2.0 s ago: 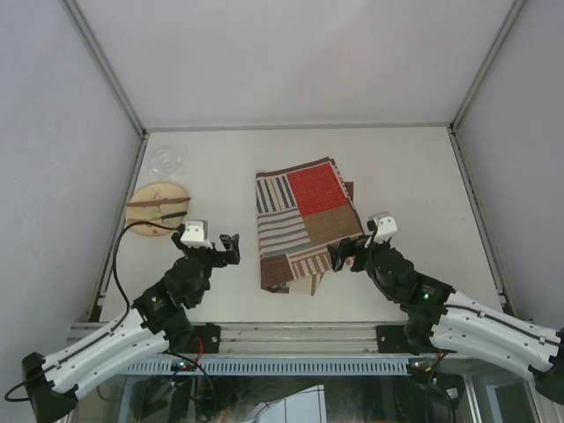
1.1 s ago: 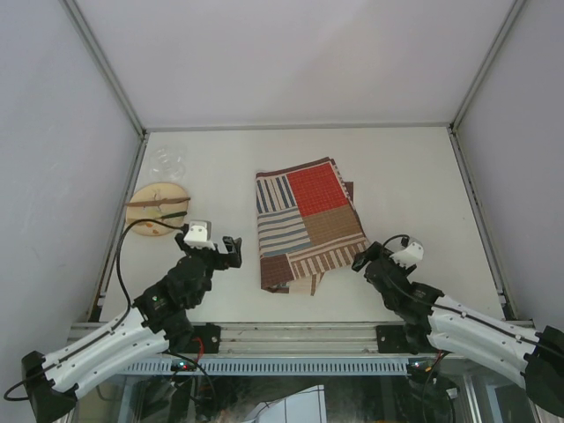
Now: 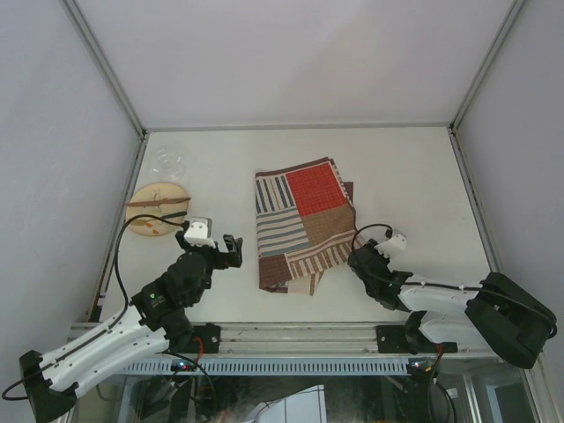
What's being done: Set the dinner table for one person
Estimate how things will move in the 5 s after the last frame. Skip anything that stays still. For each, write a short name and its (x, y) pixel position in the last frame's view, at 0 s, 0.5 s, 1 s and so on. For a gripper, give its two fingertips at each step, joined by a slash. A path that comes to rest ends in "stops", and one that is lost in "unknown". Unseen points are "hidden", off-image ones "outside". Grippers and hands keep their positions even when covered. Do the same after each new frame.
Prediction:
robot's left gripper: (210, 236)/(240, 238) (212, 236)/(242, 238) (220, 227)/(251, 231) (234, 224)/(264, 230) (233, 231)/(262, 235) (218, 231)/(247, 231) (222, 256)/(246, 247) (240, 253)/(261, 241) (255, 248)/(277, 237) (260, 250)/(274, 242) (271, 247)/(271, 247)
robot's right gripper: (354, 252)/(358, 255) (353, 237)/(353, 237) (310, 220)/(310, 220) (271, 209)/(271, 209) (260, 222)/(260, 222) (249, 221)/(267, 220) (301, 205)/(321, 206) (335, 212)/(353, 215) (340, 218)/(358, 222) (346, 218)/(363, 222) (349, 219)/(366, 223)

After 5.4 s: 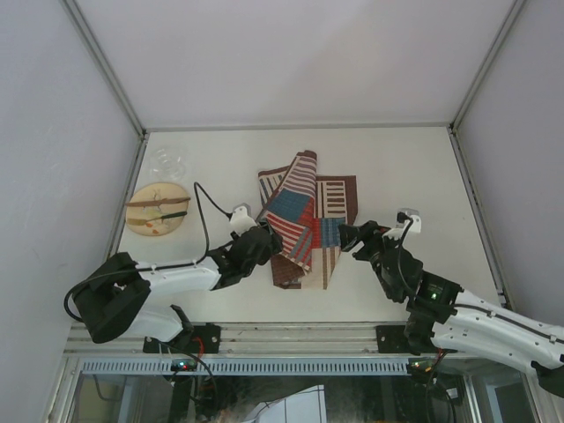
patchwork cloth placemat: (307, 219) (307, 219) (307, 219) (307, 219) (307, 220) (303, 226) (300, 226) (297, 225) (291, 223) (286, 222) (281, 224)
robot's left gripper: (263, 243)/(280, 236) (259, 245)/(276, 237) (254, 252)/(267, 240) (260, 239)/(269, 228) (268, 234)/(268, 234) (266, 224)/(267, 224) (267, 227)/(267, 227) (252, 209)/(252, 209) (232, 185)/(232, 185) (226, 186)/(226, 186) (218, 186)/(218, 186)
robot's right gripper: (340, 225)/(358, 228) (343, 222)/(360, 226) (346, 222)/(363, 226) (347, 225)/(364, 229) (346, 228)/(363, 232) (332, 252)/(349, 256) (324, 256)/(340, 260) (324, 258)/(340, 263) (302, 277)/(320, 277) (292, 316)/(311, 305) (300, 316)/(317, 305)

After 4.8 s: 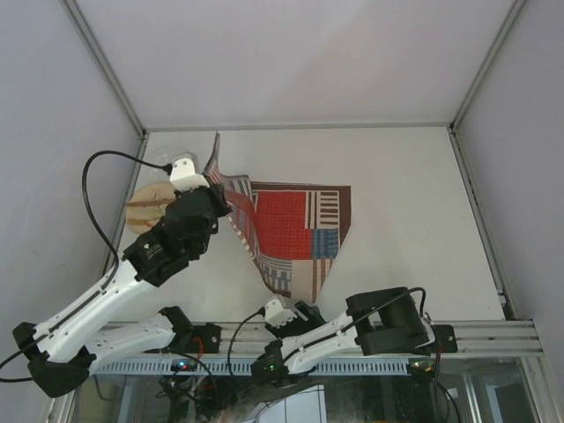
patchwork cloth placemat: (284, 223) (279, 225) (276, 227) (273, 228) (273, 222) (276, 220) (290, 222) (290, 232) (290, 241) (293, 237) (292, 230)
robot's left gripper: (221, 184)/(221, 184) (217, 187)/(217, 187) (208, 187)/(208, 187) (206, 184)/(206, 184) (209, 175)/(209, 175) (208, 169)/(208, 169) (213, 179)/(213, 179) (206, 193)/(206, 193) (207, 212)/(207, 212) (220, 201)/(220, 201) (215, 197)/(215, 197)
robot's right gripper: (298, 317)/(316, 306) (298, 314)/(315, 303) (300, 299)/(313, 292) (306, 294)/(309, 293) (333, 257)/(335, 257) (365, 220)/(367, 220) (394, 193)/(395, 193) (392, 192)/(392, 192) (387, 201)/(388, 201) (389, 188)/(389, 188) (385, 183)/(385, 183)

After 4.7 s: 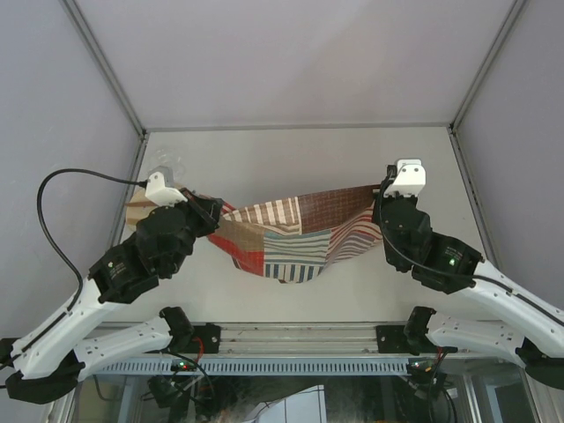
patchwork cloth placemat: (293, 235) (292, 227) (285, 212) (280, 242) (285, 255) (284, 252) (287, 242) (295, 216) (303, 191) (303, 213) (302, 237)
robot's left gripper: (219, 199)/(219, 199) (212, 196)/(212, 196) (186, 183)/(186, 183) (183, 217)/(183, 217) (209, 223)/(209, 223) (218, 216)/(218, 216) (209, 213)/(209, 213) (198, 201)/(198, 201) (190, 156)/(190, 156) (195, 166)/(195, 166) (191, 195)/(191, 195)
robot's right gripper: (386, 187)/(386, 187) (384, 180)/(384, 180) (385, 169)/(386, 169) (375, 205)/(375, 205) (385, 209)/(385, 209) (379, 209)/(379, 209) (339, 207)/(340, 207) (350, 191)/(350, 191) (368, 143)/(369, 143) (370, 164)/(370, 164) (367, 189)/(367, 189)

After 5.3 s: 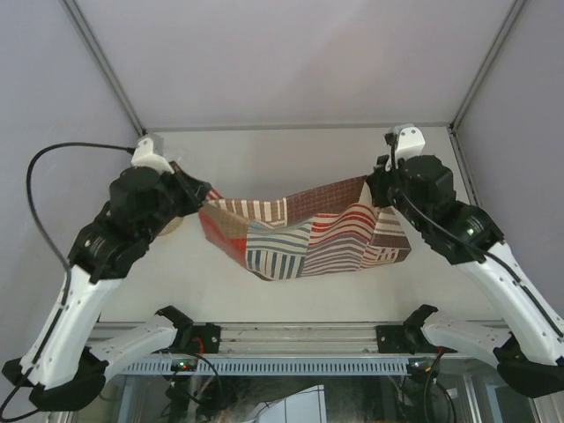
patchwork cloth placemat: (304, 231) (302, 216) (299, 201) (298, 195) (299, 194) (305, 197) stops
robot's left gripper: (209, 184)/(209, 184) (220, 161)/(220, 161) (228, 148)/(228, 148) (236, 139)/(236, 139) (219, 141)/(242, 127) (223, 150)/(246, 137) (250, 189)/(276, 183) (258, 210)/(285, 209) (256, 216)/(283, 215) stops
robot's right gripper: (370, 177)/(370, 177) (364, 154)/(364, 154) (355, 141)/(355, 141) (348, 140)/(348, 140) (343, 132)/(345, 132) (340, 130)/(356, 128) (346, 191)/(362, 192) (375, 211)/(390, 217) (390, 221)/(404, 230) (380, 224)/(392, 234) (353, 234)/(366, 243)

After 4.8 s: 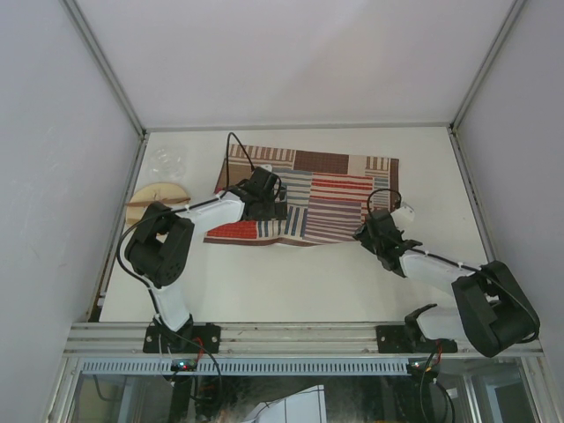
patchwork cloth placemat: (305, 197) (305, 197) (306, 200) (310, 206) (312, 206) (315, 216) (316, 217) stops
robot's left gripper: (257, 217)/(283, 216) (256, 217)/(283, 216) (257, 218)/(283, 217) (253, 229)/(280, 228) (254, 230)/(281, 229) (255, 233)/(282, 233) (257, 233)/(283, 233) (262, 236)/(287, 235) (277, 259)/(300, 258) (282, 278)/(307, 279) (247, 237)/(276, 239)
robot's right gripper: (358, 231)/(371, 240) (353, 233)/(358, 237) (354, 228)/(355, 229) (361, 223)/(362, 223) (351, 212)/(367, 218) (361, 180)/(377, 187) (338, 219)/(354, 223) (332, 239)/(347, 244) (334, 232)/(348, 237) (340, 231)/(353, 236) (336, 250)/(349, 255)

